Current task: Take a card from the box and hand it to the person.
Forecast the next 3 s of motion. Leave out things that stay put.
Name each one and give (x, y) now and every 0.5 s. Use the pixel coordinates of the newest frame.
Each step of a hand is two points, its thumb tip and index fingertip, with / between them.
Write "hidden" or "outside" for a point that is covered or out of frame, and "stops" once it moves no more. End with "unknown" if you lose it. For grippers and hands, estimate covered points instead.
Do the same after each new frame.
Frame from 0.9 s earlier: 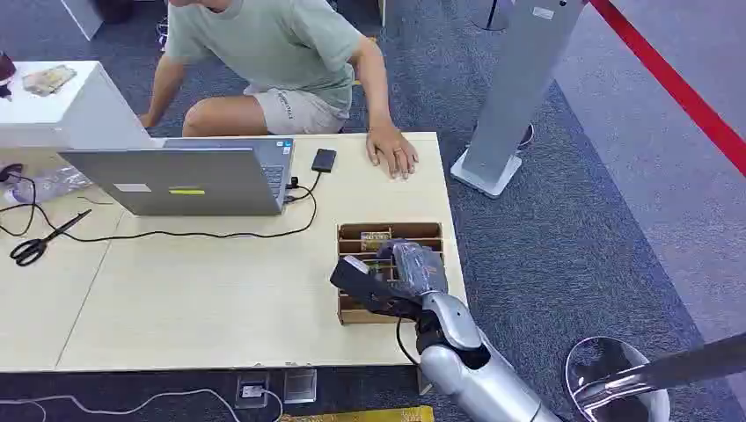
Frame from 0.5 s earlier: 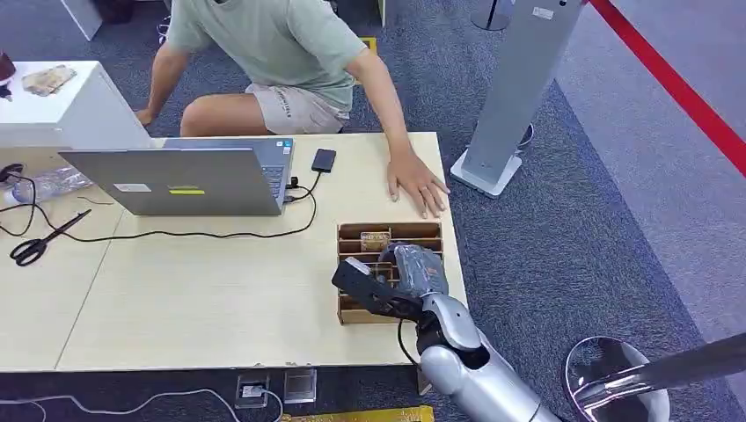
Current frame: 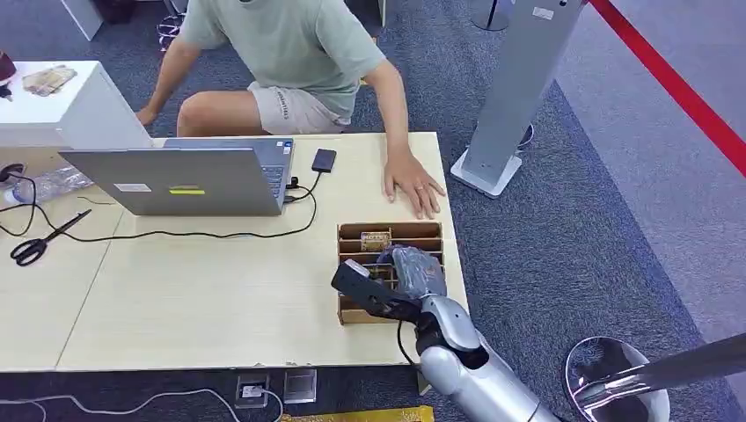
small printed card: (377, 273) (378, 274) (379, 274) hidden (377, 170) (266, 115) (154, 61)
robot hand: (378, 281)/(378, 261) (379, 280)/(380, 267) (382, 274)/(383, 263) (390, 236)/(390, 223) (389, 183)/(389, 165) (389, 182)/(403, 140) (388, 182)/(418, 116)
human hand on the left: (143, 125)/(127, 127) (193, 108)/(179, 118) (222, 100)/(210, 114) (222, 100)/(209, 114) (216, 96)/(203, 109) (180, 73)/(166, 82) (145, 50)/(128, 55)
human hand on the right: (392, 202)/(420, 218) (391, 193)/(412, 205) (383, 172)/(400, 183) (382, 175)/(402, 190) (372, 168)/(387, 183) (327, 139)/(336, 152) (282, 111)/(284, 120)

